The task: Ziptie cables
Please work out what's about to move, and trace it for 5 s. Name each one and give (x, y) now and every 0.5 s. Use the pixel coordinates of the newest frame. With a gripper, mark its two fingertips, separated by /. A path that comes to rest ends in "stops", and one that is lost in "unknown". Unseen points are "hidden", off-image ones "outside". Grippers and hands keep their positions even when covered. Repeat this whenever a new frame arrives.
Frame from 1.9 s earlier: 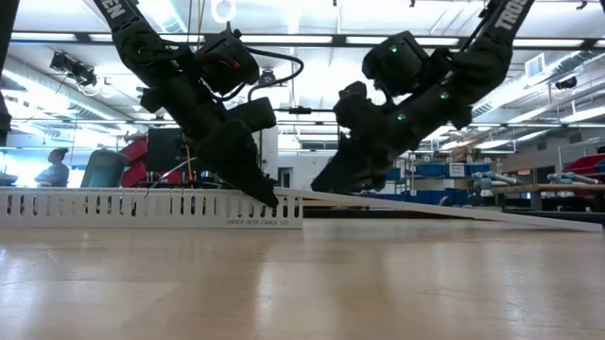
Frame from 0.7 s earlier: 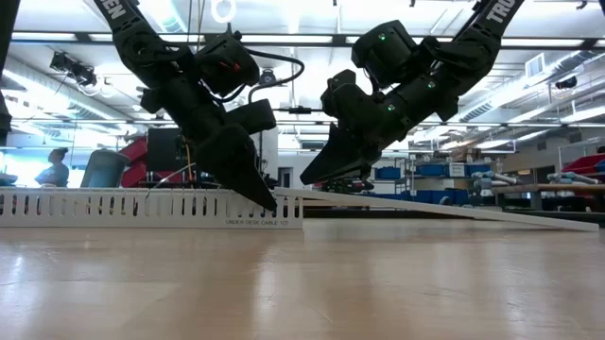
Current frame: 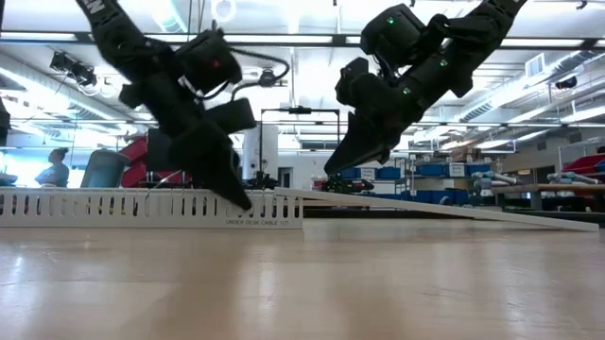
white slotted cable duct: (141, 209) (142, 209) (143, 209) (144, 208) (143, 209) (144, 208) (145, 208) (148, 207) (157, 205) (166, 207) (165, 209)
long white duct cover: (437, 209) (437, 209) (437, 209) (437, 209) (425, 208) (412, 201) (408, 198) (408, 192) (411, 185) (415, 190) (415, 195)
white zip tie: (164, 178) (165, 178) (166, 178) (166, 178) (165, 178) (167, 178) (168, 178) (169, 176) (177, 175) (187, 178) (187, 181)
robot's left gripper: (253, 203)/(250, 204) (248, 210)/(246, 210) (249, 208)/(249, 209) (250, 208)/(249, 208) (250, 208)/(249, 208) (251, 207)/(250, 207) (251, 208)/(251, 208) (254, 206)/(253, 205) (265, 195)/(266, 194) (277, 190)/(278, 187) (234, 203)/(230, 201)
robot's right gripper: (326, 169)/(326, 169) (332, 179)/(332, 179) (323, 184)/(323, 184) (321, 181)/(321, 181) (316, 195)/(316, 195) (280, 188)/(280, 188) (296, 184)/(296, 184) (262, 192)/(262, 192) (289, 114)/(289, 114) (352, 134)/(352, 134) (346, 140)/(346, 140)

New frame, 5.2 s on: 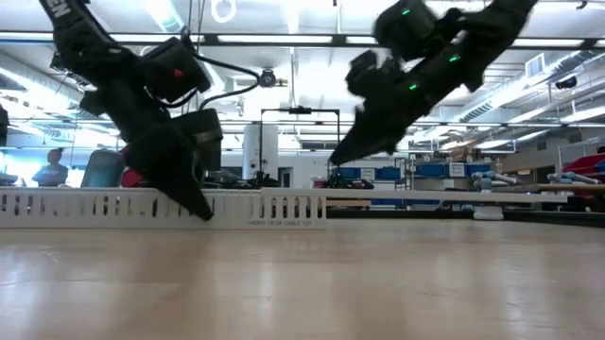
long white duct cover: (414, 195) (405, 194) (398, 194) (384, 195) (380, 194) (363, 191) (374, 193) (371, 193) stops
robot's left gripper: (214, 219)/(209, 217) (218, 218)/(214, 216) (221, 214)/(219, 214) (221, 214)/(219, 214) (221, 214)/(219, 213) (222, 214)/(220, 213) (222, 214)/(216, 211) (235, 201)/(235, 198) (248, 187)/(248, 184) (210, 152)/(207, 146) (176, 172)/(168, 164)
robot's right gripper: (332, 158)/(332, 158) (280, 192)/(280, 192) (280, 149)/(280, 149) (250, 184)/(250, 184) (285, 160)/(285, 160) (243, 164)/(243, 164) (241, 134)/(241, 134) (247, 142)/(247, 142) (285, 115)/(285, 115) (314, 142)/(314, 142) (311, 139)/(311, 139)

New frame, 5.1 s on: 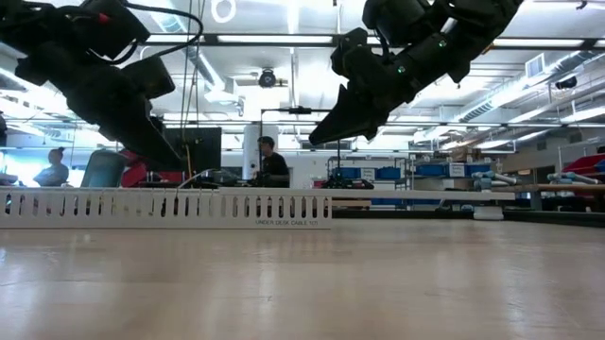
long white duct cover: (368, 194) (369, 194) (370, 194) (370, 194) (368, 194) (366, 194) (365, 194) (345, 194) stops
robot's left gripper: (181, 167)/(173, 159) (192, 179)/(184, 174) (205, 195)/(194, 194) (209, 189)/(199, 192) (209, 189)/(201, 192) (194, 197)/(185, 203) (192, 206)/(186, 208) (199, 203)/(194, 204) (207, 199)/(202, 200) (228, 179)/(223, 179) (197, 134)/(191, 127)
robot's right gripper: (311, 139)/(311, 139) (311, 139)/(311, 139) (311, 139)/(311, 139) (312, 140)/(312, 140) (312, 140)/(312, 140) (312, 139)/(312, 139) (310, 160)/(310, 160) (241, 164)/(241, 164) (280, 135)/(280, 135) (281, 137)/(281, 137) (286, 144)/(286, 144)

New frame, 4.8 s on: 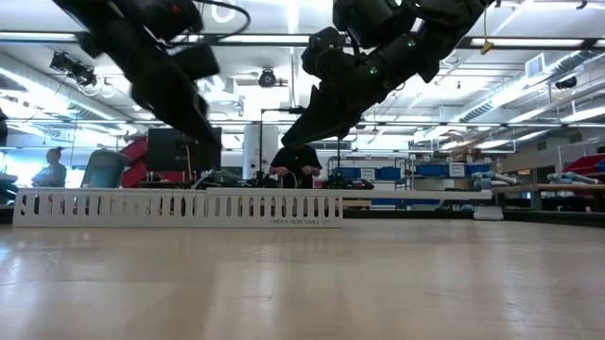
white slotted cable duct: (179, 208) (179, 208) (181, 208) (184, 208) (186, 208) (191, 208) (196, 208) (196, 208) (196, 208) (205, 201) (206, 209)
long white duct cover: (350, 194) (350, 194) (351, 194) (352, 194) (353, 194) (355, 194) (361, 195) (361, 195) (361, 195) (371, 194) (373, 194)
white zip tie: (197, 183) (198, 181) (199, 180) (201, 180) (203, 180) (207, 181) (212, 182) (212, 182) (212, 182) (220, 177) (223, 183)
robot's left gripper: (223, 150)/(217, 147) (158, 170)/(151, 162) (167, 189)/(159, 186) (177, 185)/(169, 183) (167, 200)/(157, 204) (175, 205)/(168, 209) (180, 202)/(174, 205) (180, 202)/(174, 204) (181, 201)/(174, 204) (190, 193)/(185, 193) (194, 193)/(187, 192)
robot's right gripper: (284, 142)/(284, 142) (286, 144)/(286, 144) (284, 141)/(284, 141) (284, 141)/(284, 141) (284, 141)/(284, 141) (287, 175)/(287, 175) (215, 190)/(215, 190) (296, 175)/(296, 175) (235, 178)/(235, 178) (276, 144)/(276, 144) (276, 147)/(276, 147)

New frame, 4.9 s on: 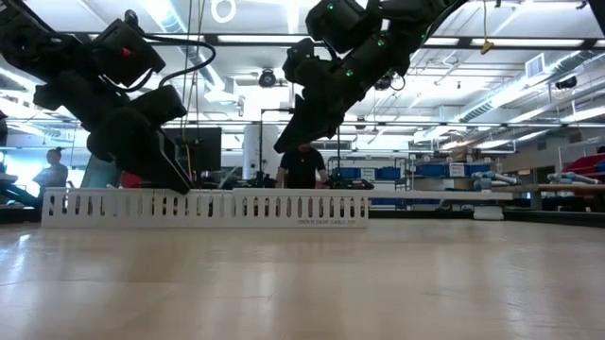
long white duct cover: (372, 194) (375, 194) (366, 194) (360, 194) (358, 194) (357, 194) (353, 194) (351, 194) (314, 193) stops
white zip tie: (223, 183) (224, 183) (221, 183) (220, 183) (221, 182) (220, 180) (216, 182) (215, 182) (211, 196) (217, 200) (221, 200)
robot's left gripper: (194, 192)/(186, 190) (212, 202)/(206, 202) (213, 213)/(209, 214) (214, 212)/(211, 213) (215, 212)/(211, 212) (200, 213)/(196, 212) (183, 207)/(177, 202) (175, 219)/(171, 217) (177, 217)/(174, 216) (183, 212)/(179, 210) (170, 208)/(164, 206)
robot's right gripper: (277, 148)/(277, 148) (277, 148)/(277, 148) (302, 184)/(302, 184) (241, 191)/(241, 191) (256, 125)/(256, 125) (264, 136)/(264, 136) (282, 164)/(282, 164) (280, 169)/(280, 169) (209, 190)/(209, 190) (228, 110)/(228, 110) (237, 126)/(237, 126)

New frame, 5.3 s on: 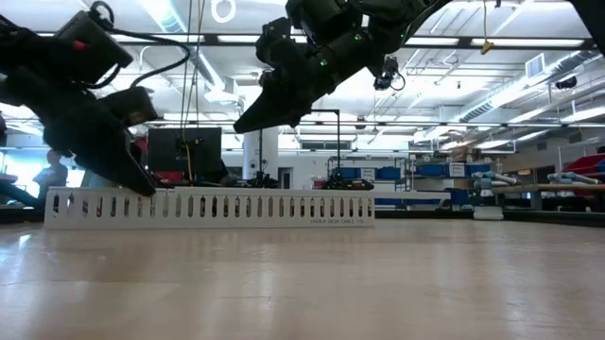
white slotted cable duct: (211, 209) (208, 209) (209, 208) (217, 206) (229, 207) (243, 208) (253, 209) (252, 209) (252, 209) (252, 208) (260, 204)
long white duct cover: (313, 194) (311, 193) (293, 193) (292, 192) (301, 192) (311, 192) (318, 193) (318, 193) (318, 193) (320, 193) (327, 191)
robot's left gripper: (159, 197)/(152, 193) (150, 211)/(144, 205) (153, 207)/(150, 204) (166, 194)/(163, 191) (191, 189)/(188, 186) (203, 194)/(200, 189) (170, 220)/(165, 212) (152, 216)/(144, 211) (157, 212)/(153, 213) (163, 211)/(160, 210) (173, 202)/(170, 201)
robot's right gripper: (238, 127)/(238, 127) (251, 146)/(251, 146) (220, 203)/(220, 203) (207, 120)/(207, 120) (268, 138)/(268, 138) (274, 141)/(274, 141) (270, 134)/(270, 134) (270, 133)/(270, 133) (278, 147)/(278, 147) (296, 173)/(296, 173) (218, 172)/(218, 172)

